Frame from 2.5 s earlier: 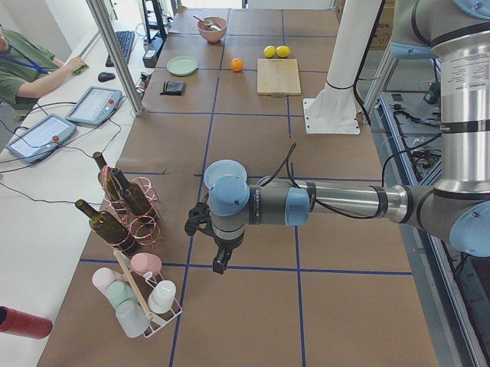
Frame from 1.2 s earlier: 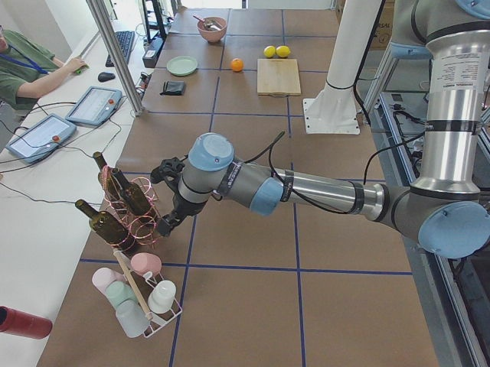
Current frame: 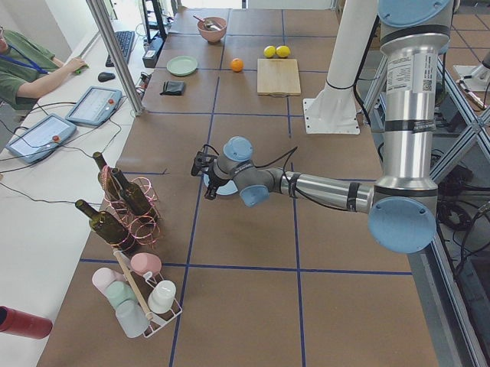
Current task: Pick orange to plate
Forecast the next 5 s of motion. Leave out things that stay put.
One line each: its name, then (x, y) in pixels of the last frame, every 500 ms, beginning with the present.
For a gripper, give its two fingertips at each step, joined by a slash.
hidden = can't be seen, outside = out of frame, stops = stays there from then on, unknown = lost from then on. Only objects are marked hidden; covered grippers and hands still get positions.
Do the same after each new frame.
light blue plate: (225, 177) (225, 177) (225, 177) (224, 163) (223, 144) (224, 114) (228, 113) stops
left gripper: (208, 199)/(211, 192) (218, 199)/(220, 193) (227, 199)/(229, 193) (226, 183)/(228, 178) (222, 164)/(225, 160) (225, 131)/(227, 128) (229, 128)/(231, 125) (232, 126)/(234, 123) (229, 128)/(231, 122) (206, 131)/(209, 125) (204, 186)/(207, 180)

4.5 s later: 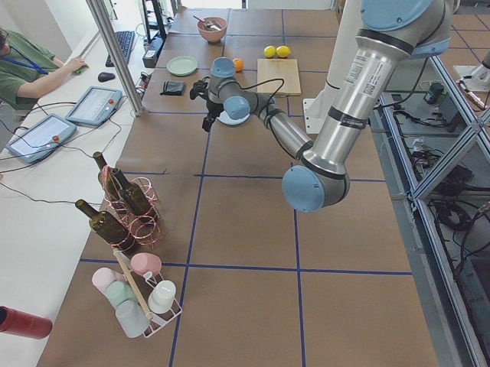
orange: (237, 65) (237, 65) (237, 65) (237, 65) (237, 65) (237, 65) (237, 65) (237, 65) (235, 66) (232, 69) (229, 73)
left gripper: (205, 131)/(207, 125) (204, 189)/(207, 182) (203, 246)/(207, 239) (204, 274)/(209, 267) stops
right gripper: outside outside (234, 15)/(232, 13) (234, 25)/(232, 22) (235, 43)/(233, 40) (237, 61)/(234, 57) (238, 66)/(236, 62) (239, 69)/(236, 64) (237, 71)/(235, 66) (233, 74)/(232, 68) (230, 78)/(230, 72)

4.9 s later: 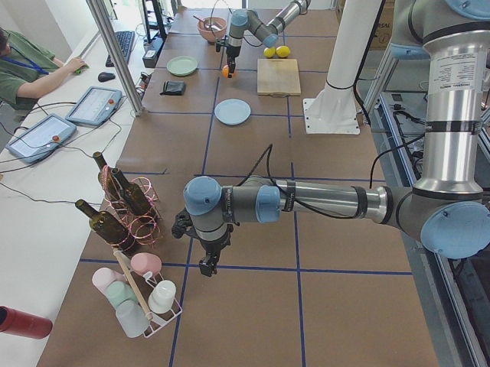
orange: (229, 71) (230, 87) (231, 102) (232, 109) stops
right gripper: (230, 76)/(230, 70) (230, 92)/(231, 85) (230, 107)/(232, 100) (229, 113)/(232, 105) (226, 109)/(229, 102) (217, 74)/(218, 69) outside outside outside outside outside

